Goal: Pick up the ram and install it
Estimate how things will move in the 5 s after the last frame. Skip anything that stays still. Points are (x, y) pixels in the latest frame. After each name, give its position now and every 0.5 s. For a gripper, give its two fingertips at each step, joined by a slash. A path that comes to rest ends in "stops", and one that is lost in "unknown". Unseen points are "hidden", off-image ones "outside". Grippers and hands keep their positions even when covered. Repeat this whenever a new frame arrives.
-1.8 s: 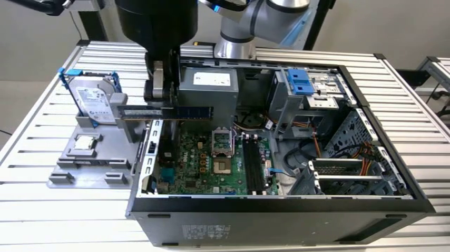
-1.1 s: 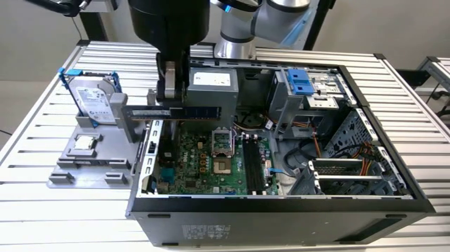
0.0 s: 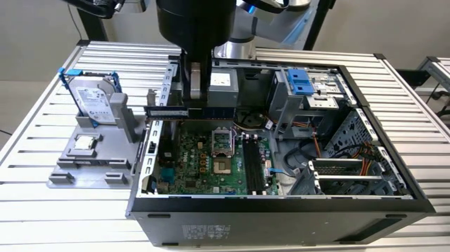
RAM stick: (191, 113) (196, 113) (202, 113) (209, 113) (215, 113) (220, 113) (224, 113) (228, 114) (231, 114) (234, 114) (238, 114)
gripper: (195, 112)/(195, 112) (202, 113)/(202, 113) (209, 113)/(209, 113) (215, 113)/(215, 113) (220, 113)/(220, 113) (225, 113)/(225, 113) (229, 113)/(229, 113) (232, 113)/(232, 113) (235, 113)/(235, 113) (238, 113)/(238, 113) (241, 113)/(241, 113)

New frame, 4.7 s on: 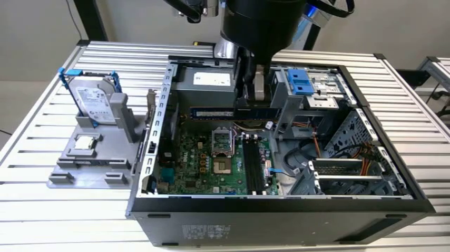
RAM stick: (236, 114) (239, 114) (243, 114) (247, 114) (253, 114) (258, 114) (266, 114) (274, 115) (278, 115) (283, 115) (287, 115)
gripper: (239, 113)/(239, 113) (243, 113)/(243, 113) (246, 113)/(246, 113) (249, 113)/(249, 113) (254, 114)/(254, 114) (260, 114)/(260, 114) (267, 114)/(267, 114) (276, 114)/(276, 114) (281, 115)/(281, 115) (283, 115)/(283, 115) (288, 115)/(288, 115)

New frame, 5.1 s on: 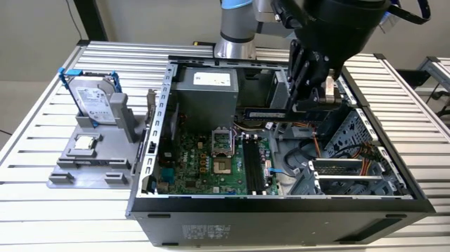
RAM stick: (288, 115) (291, 115) (293, 115) (296, 115) (296, 113) (296, 112) (295, 110) (295, 109) (293, 105) (292, 101) (290, 97)
gripper: (289, 115)/(289, 115) (295, 115)/(295, 115) (298, 115)/(298, 115) (300, 115)/(300, 115) (300, 115)/(300, 115) (300, 115)/(300, 115) (299, 113)/(299, 113) (297, 109)/(297, 109) (296, 105)/(296, 105) (295, 102)/(295, 102) (293, 97)/(293, 97)

